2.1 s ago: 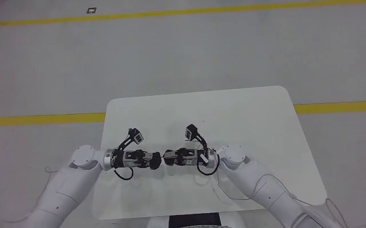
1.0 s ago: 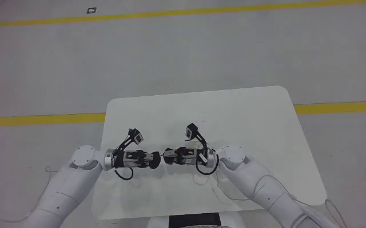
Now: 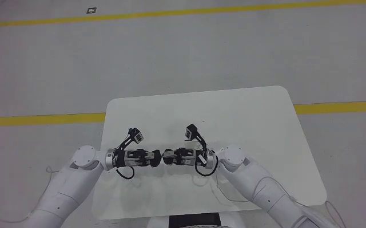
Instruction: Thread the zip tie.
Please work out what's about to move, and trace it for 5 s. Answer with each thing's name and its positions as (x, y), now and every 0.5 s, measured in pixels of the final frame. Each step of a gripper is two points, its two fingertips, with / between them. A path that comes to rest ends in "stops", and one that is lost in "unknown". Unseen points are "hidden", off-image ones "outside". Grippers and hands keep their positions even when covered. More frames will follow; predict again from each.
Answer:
black zip tie: (154, 156) (154, 157) (154, 157) (152, 158) (148, 154) (145, 150) stops
robot's left gripper: (162, 157)/(161, 156) (162, 158)/(161, 156) (162, 158)/(162, 158) (159, 158)/(159, 158) (158, 159)/(158, 159) (151, 150)/(151, 150) stops
robot's right gripper: (162, 155)/(162, 155) (162, 156)/(162, 157) (161, 157)/(161, 158) (169, 148)/(169, 157) (177, 142)/(176, 156) (177, 142)/(176, 156) (177, 147)/(192, 152) (174, 158)/(191, 154) (176, 168)/(192, 150) (186, 164)/(197, 138) (186, 167)/(194, 138)

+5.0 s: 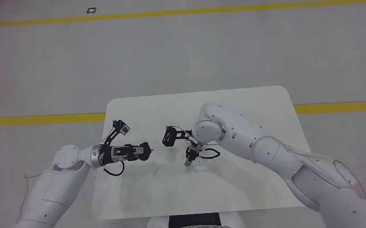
black zip tie: (202, 148) (202, 148) (202, 148) (202, 148) (202, 149) (202, 150) (199, 150) (194, 149) (193, 145) (191, 142) (190, 141)
robot's right gripper: (186, 167)/(194, 138) (185, 170)/(192, 140) (191, 163)/(196, 137) (193, 157)/(196, 146) (192, 159)/(194, 147) (191, 159)/(193, 149) (193, 154)/(193, 153) (193, 151)/(194, 151) (193, 148)/(193, 148) (189, 146)/(189, 146) (187, 140)/(187, 140)

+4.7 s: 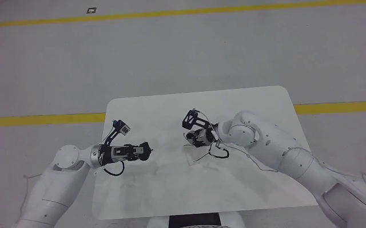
black zip tie: (144, 150) (144, 150) (154, 160) (159, 157) (164, 155) (168, 153) stops
black zip tie: (191, 140) (189, 141) (182, 135) (183, 134) (183, 133) (184, 132) (182, 134) (181, 135) (179, 137) stops
robot's left gripper: (151, 150)/(151, 150) (151, 150)/(151, 150) (161, 159)/(161, 159) (166, 158)/(166, 158) (173, 152)/(173, 152) (175, 149)/(175, 149) stops
robot's right gripper: (188, 141)/(188, 141) (187, 140)/(187, 140) (181, 133)/(181, 133) (180, 135)/(180, 135) (184, 131)/(184, 131) (185, 130)/(185, 130) (184, 132)/(184, 132) (181, 133)/(181, 133) (180, 134)/(180, 134) stops

